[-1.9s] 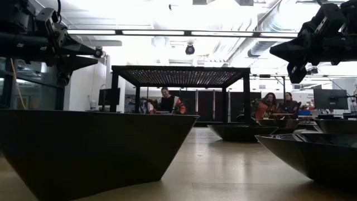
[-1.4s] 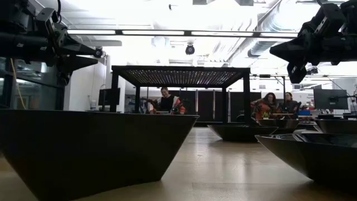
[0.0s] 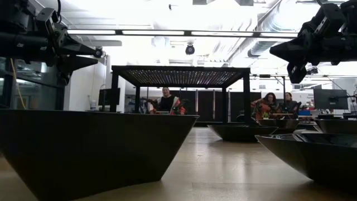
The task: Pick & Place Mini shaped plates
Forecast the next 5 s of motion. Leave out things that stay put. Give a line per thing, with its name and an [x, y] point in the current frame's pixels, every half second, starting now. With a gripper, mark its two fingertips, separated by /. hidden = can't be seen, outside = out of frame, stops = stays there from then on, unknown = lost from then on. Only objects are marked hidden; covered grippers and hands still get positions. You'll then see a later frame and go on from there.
robot's right gripper: [269, 52]/[269, 53] [269, 52]/[269, 53] [267, 56]/[267, 56] [266, 59]/[266, 59] [269, 77]/[269, 77] [284, 75]/[285, 75] [281, 90]/[282, 90] [287, 108]/[290, 108] [286, 119]/[294, 117] [282, 122]/[290, 122] [285, 126]/[292, 126]

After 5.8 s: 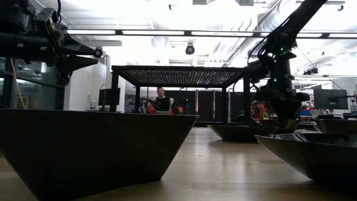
small black square bowl: [278, 127] [280, 114] [281, 102] [269, 79] [233, 64] [214, 65] [211, 70] [210, 75] stops
robot's right gripper: [285, 125]/[289, 124] [287, 124]/[287, 124] [289, 109]/[289, 109] [276, 76]/[276, 76] [239, 64]/[239, 64] [221, 67]/[221, 67] [220, 72]/[220, 72] [219, 72]/[222, 73] [220, 64]/[227, 69] [248, 55]/[255, 58] [283, 51]/[290, 53]

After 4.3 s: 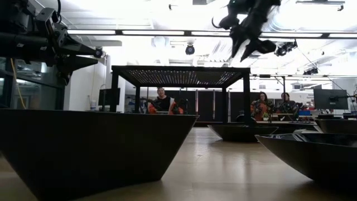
black teardrop dish: [336, 138] [336, 138] [336, 138] [336, 138] [336, 138] [336, 138] [336, 138] [337, 137] [337, 136] [337, 133] [336, 129]
robot's right gripper: [234, 57]/[241, 62] [269, 50]/[277, 52] [300, 61]/[307, 64] [330, 87]/[342, 90] [354, 108]/outside outside outside outside outside outside outside

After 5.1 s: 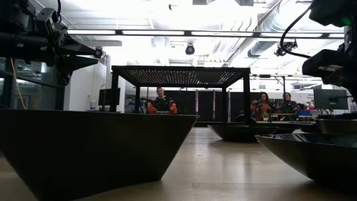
black teardrop dish: [336, 128] [331, 116] [307, 64] [251, 40] [194, 48] [182, 58] [179, 62] [177, 65] stops
robot's right gripper: outside outside [334, 60]/[334, 60] [271, 40]/[271, 40] [210, 50]/[210, 50] [198, 58]/[198, 58] [194, 62]/[194, 62] [191, 67]/[191, 67] [191, 68]/[195, 70] [190, 63]/[196, 67] [213, 48]/[221, 53]

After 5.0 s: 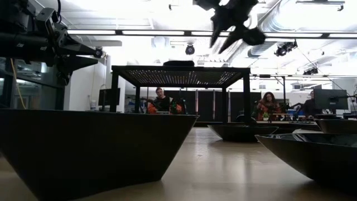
flat black mini plate: [287, 135] [287, 135] [287, 135] [287, 135] [287, 135] [287, 135] [287, 135] [287, 134] [286, 134] [287, 131] [287, 119]
robot's right gripper: [213, 48]/[221, 53] [276, 49]/[283, 50] [252, 48]/[260, 52] [279, 55]/[286, 57] [301, 99]/[311, 101] [299, 124]/[310, 126] [294, 127]/[307, 130] [290, 132]/[303, 135] [294, 135]/[301, 137] [299, 135]/[299, 136] [296, 119]/[297, 119]

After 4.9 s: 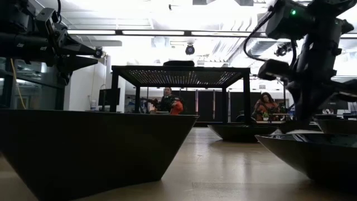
flat black mini plate: [289, 126] [279, 92] [257, 47] [235, 55] [218, 61] [217, 64] [216, 66] stops
robot's right gripper: [300, 124]/[300, 124] [294, 90]/[294, 90] [268, 50]/[268, 50] [238, 51]/[238, 51] [226, 62]/[226, 62] [226, 67]/[226, 67] [225, 67]/[225, 67] [223, 68]/[225, 69] [226, 64]/[231, 68] [254, 54]/[260, 57] [290, 54]/[293, 59]

